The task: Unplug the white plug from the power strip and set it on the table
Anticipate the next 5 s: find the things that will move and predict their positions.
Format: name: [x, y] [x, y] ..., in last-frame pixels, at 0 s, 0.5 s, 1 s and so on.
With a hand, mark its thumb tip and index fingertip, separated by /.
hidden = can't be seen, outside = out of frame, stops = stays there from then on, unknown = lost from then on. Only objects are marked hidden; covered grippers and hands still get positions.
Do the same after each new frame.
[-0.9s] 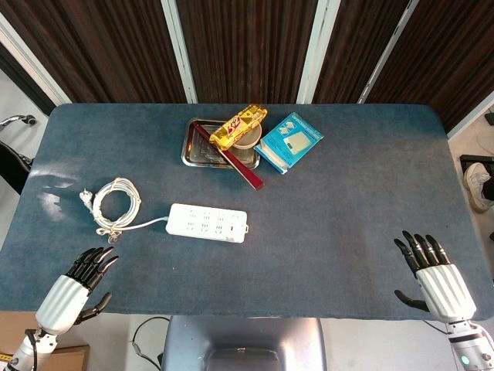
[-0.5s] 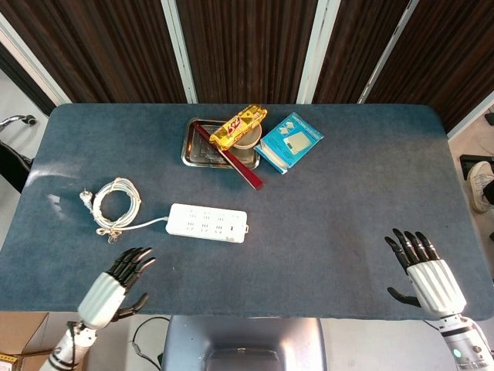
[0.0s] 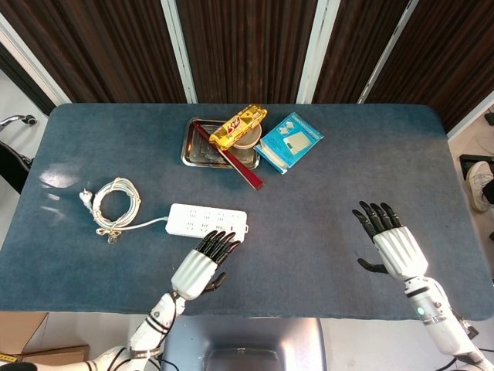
white plug adapter: [236, 227] [236, 227] [235, 225] [236, 225] [235, 230] [234, 233] [233, 235] [233, 237] [232, 237] [229, 235] [214, 230]
white power strip: [207, 223] [207, 223] [206, 221] [207, 221] [207, 225] [206, 228] [205, 229] stops
left robot hand: [225, 274]/[240, 242] [237, 245]/[251, 214] [234, 240]/[245, 215] [234, 240]/[243, 219] [233, 244]/[242, 224] [232, 247]/[240, 228] [231, 249]/[239, 229] [231, 251]/[240, 232] [230, 251]/[239, 233] [228, 247]/[237, 232] [216, 242]/[225, 225]
right robot hand: [358, 260]/[353, 210] [364, 257]/[361, 207] [360, 257]/[356, 207] [332, 248]/[321, 204] [290, 239]/[272, 207] [266, 243]/[246, 217] [259, 249]/[238, 223] [260, 252]/[238, 226] [258, 255]/[235, 229] [256, 257]/[235, 234] [258, 250]/[236, 225]

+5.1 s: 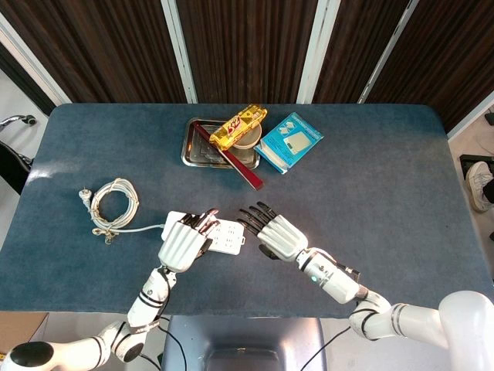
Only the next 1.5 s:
white plug adapter: [207, 227] [163, 244] [143, 251] [137, 255]
left robot hand: [211, 240]/[219, 223] [165, 257]/[172, 236] [132, 268]/[141, 234] [90, 286]/[98, 247]
right robot hand: [259, 246]/[237, 220] [299, 240]/[278, 209] [346, 252]/[330, 217] [408, 277]/[408, 231]

